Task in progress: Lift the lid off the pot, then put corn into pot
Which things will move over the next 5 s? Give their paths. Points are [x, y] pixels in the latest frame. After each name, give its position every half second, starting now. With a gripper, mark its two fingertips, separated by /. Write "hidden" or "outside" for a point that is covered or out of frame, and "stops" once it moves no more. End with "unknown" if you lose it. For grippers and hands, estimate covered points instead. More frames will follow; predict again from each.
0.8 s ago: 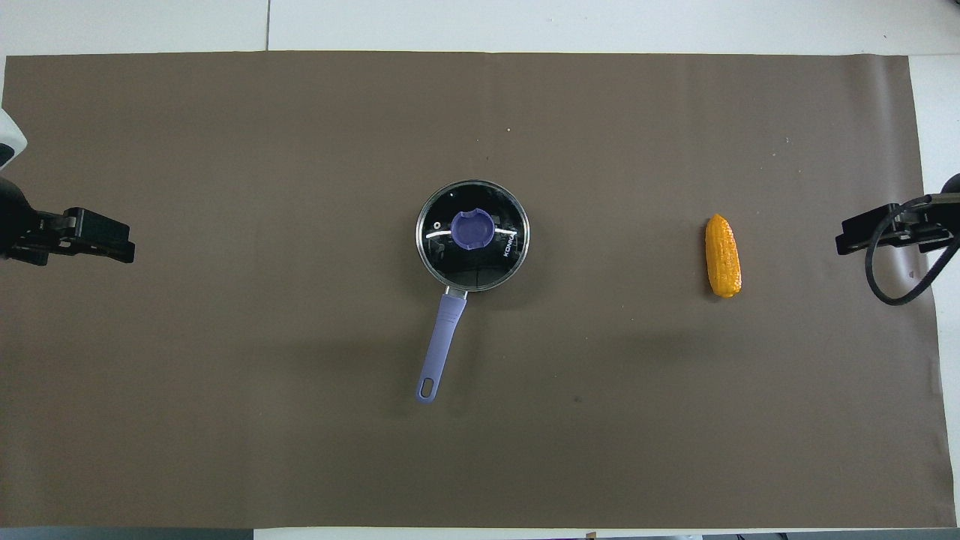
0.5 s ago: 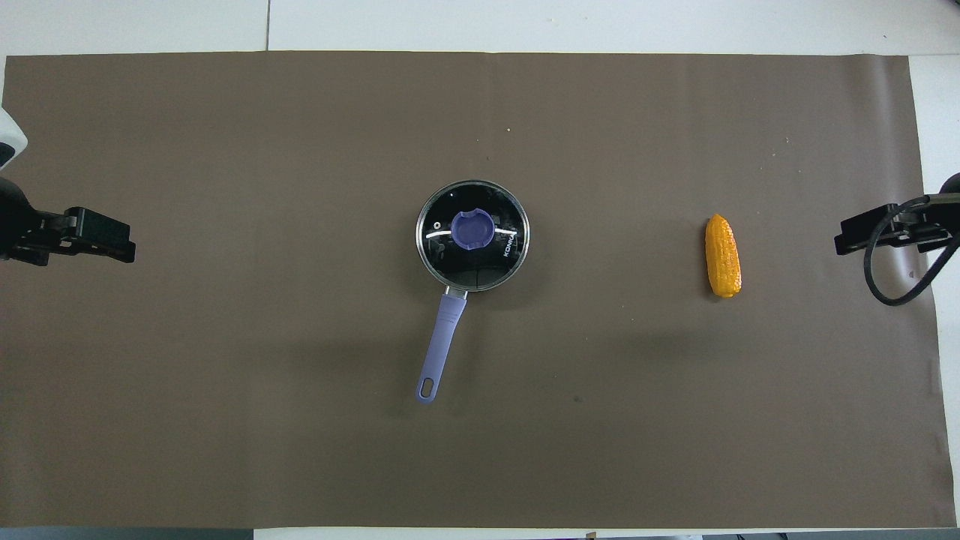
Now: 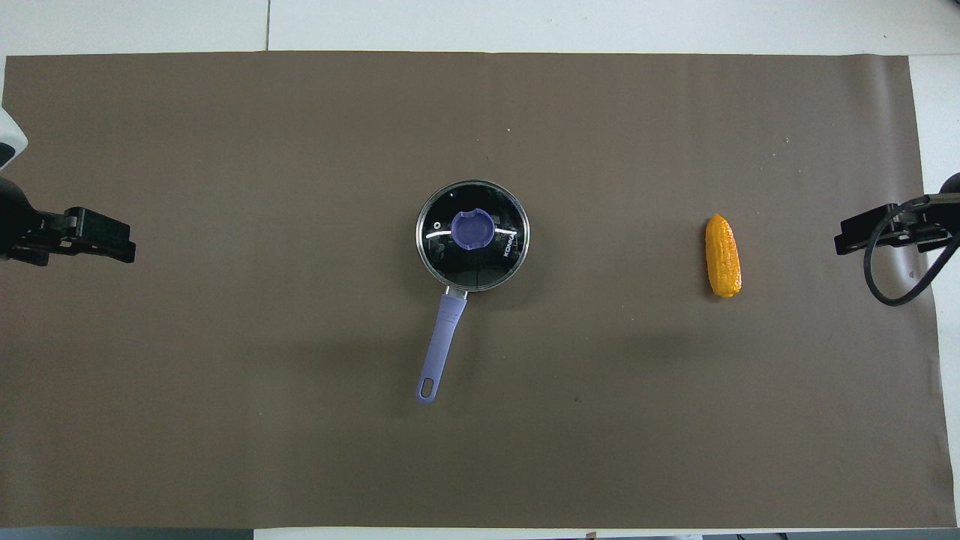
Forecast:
glass lid with purple knob: [473, 235] [473, 235] [473, 235] [473, 235] [473, 235] [473, 235] [473, 235] [473, 235] [459, 228] [243, 192] [159, 224]
yellow corn cob: [723, 256] [723, 256] [723, 256] [723, 256] [723, 256] [723, 256] [720, 220] [711, 216] [703, 213] hidden hidden
robot's left gripper: [129, 245]/[47, 249] [339, 222]/[267, 234] [489, 212]/[428, 223] [489, 210]/[430, 218] [495, 217]/[436, 224] [501, 222]/[442, 228] [493, 226]/[452, 230] [493, 226]/[453, 230] [443, 199]/[396, 210] [252, 175]/[205, 182] [159, 223]/[118, 223]
robot's right gripper: [918, 244]/[841, 246] [909, 226]/[834, 228] [787, 235]/[729, 237] [750, 255]/[698, 258] [740, 260]/[701, 262] [729, 260]/[708, 261] [734, 223]/[709, 226] [722, 224]/[697, 226] [702, 218]/[677, 219] [531, 215]/[506, 214] [489, 232]/[466, 231]

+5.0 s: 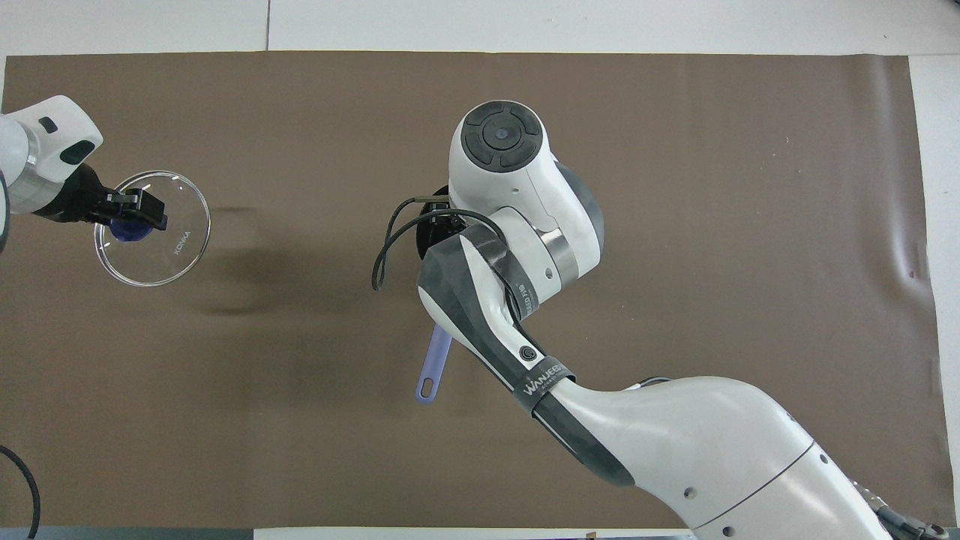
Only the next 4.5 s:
glass lid with purple knob: [151, 228] [166, 254] [170, 264] stops
robot's left gripper: [160, 227]/[120, 226] [175, 250]/[138, 247] [176, 260]/[139, 257] [181, 264]/[145, 260] [177, 251]/[123, 245] [129, 222]/[64, 220] [98, 262]/[20, 262] [121, 254]/[39, 254] [131, 276]/[53, 277] unknown
robot's right gripper: [490, 233]/[467, 232] [535, 223]/[479, 222] [777, 186]/[699, 186] [883, 229]/[800, 234] [908, 245]/[826, 248] [918, 244]/[838, 245] [932, 241]/[852, 240] stops

